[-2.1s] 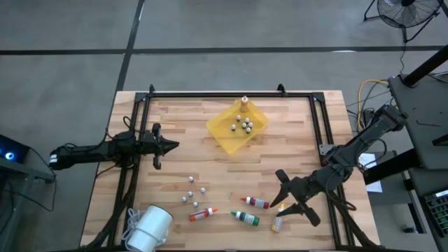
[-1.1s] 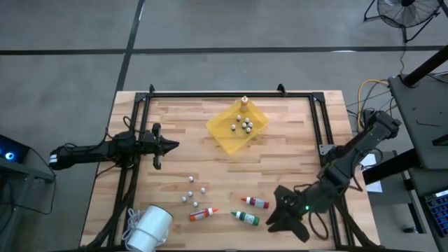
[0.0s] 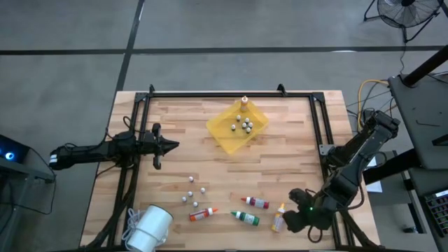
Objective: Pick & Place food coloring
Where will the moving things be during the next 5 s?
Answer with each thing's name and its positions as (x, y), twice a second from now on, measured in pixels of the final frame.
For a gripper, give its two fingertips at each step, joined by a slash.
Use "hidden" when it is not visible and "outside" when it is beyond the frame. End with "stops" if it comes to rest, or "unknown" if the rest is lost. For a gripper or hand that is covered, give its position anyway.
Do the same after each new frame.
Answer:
robot's right gripper: (289, 230)/(293, 228) (285, 226)/(290, 226) (281, 227)/(286, 228) (281, 221)/(286, 221) (281, 215)/(286, 216) (286, 210)/(291, 211) (282, 214)/(287, 214) (282, 214)/(287, 215) (281, 218)/(283, 214) (282, 217)/(280, 214) (282, 215)/(278, 213)

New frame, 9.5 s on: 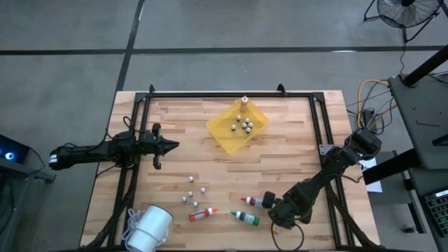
yellow food coloring bottle: (279, 220) (279, 220) (279, 220) (279, 218) (280, 217) (278, 205) (272, 176) (260, 155) (246, 139) (241, 130) (239, 127)
robot's right gripper: (281, 213)/(280, 213) (286, 215)/(280, 211) (286, 217)/(278, 213) (283, 215)/(277, 211) (283, 213)/(279, 211) (287, 205)/(283, 202) (284, 175)/(281, 171) (269, 155)/(267, 150) (256, 142)/(256, 137) (249, 133)/(249, 128) (246, 131)/(246, 126)

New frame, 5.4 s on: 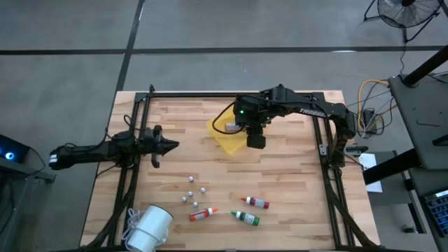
robot's left gripper: (179, 145)/(179, 145) (179, 143)/(179, 143) (178, 136)/(177, 140) (176, 128)/(175, 135) (188, 119)/(189, 130) (202, 121)/(204, 132) (210, 118)/(211, 130) (219, 113)/(221, 126) (228, 112)/(230, 125) (230, 115)/(231, 124) (230, 117)/(231, 123)

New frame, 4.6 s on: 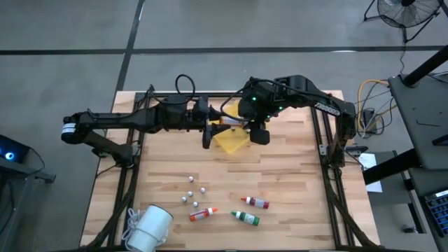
yellow food coloring bottle: (237, 120) (236, 120) (236, 120) (236, 120) (235, 114) (233, 103) (229, 97) (226, 91) stops
robot's left gripper: (230, 116)/(231, 124) (230, 117)/(231, 123) (230, 117)/(231, 123) (230, 117)/(231, 123) (230, 109)/(231, 114) (225, 99)/(226, 104) (221, 92)/(220, 97) (218, 88)/(216, 92) (216, 87)/(214, 91) (217, 89)/(214, 93) (217, 91)/(214, 95)
robot's right gripper: (244, 128)/(244, 122) (244, 128)/(244, 122) (244, 128)/(244, 121) (250, 124)/(250, 115) (256, 113)/(257, 102) (259, 100)/(259, 88) (262, 98)/(262, 85) (261, 89)/(262, 77) (253, 99)/(253, 82) (244, 101)/(245, 79) (235, 108)/(235, 86)

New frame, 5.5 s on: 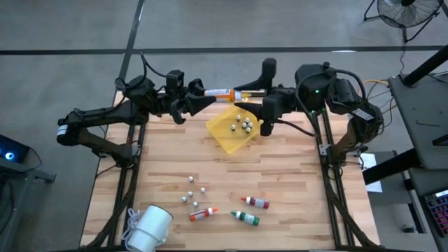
yellow food coloring bottle: (226, 95) (226, 96) (231, 96) (238, 97) (253, 85) (259, 95) (262, 106) (261, 105) (257, 104) hidden hidden
robot's left gripper: (217, 91)/(215, 95) (217, 92)/(215, 96) (216, 89)/(211, 98) (204, 90)/(201, 100) (204, 97)/(203, 108) (202, 106)/(202, 111) (195, 112)/(195, 112) stops
robot's right gripper: (235, 103)/(235, 90) (235, 101)/(235, 94) (240, 98)/(240, 91) (246, 99)/(246, 92) (258, 89)/(259, 83) (265, 96)/(265, 91) (265, 108)/(265, 104) (265, 108)/(266, 103) (260, 104)/(261, 100) (257, 106)/(258, 103) (256, 108)/(257, 105)

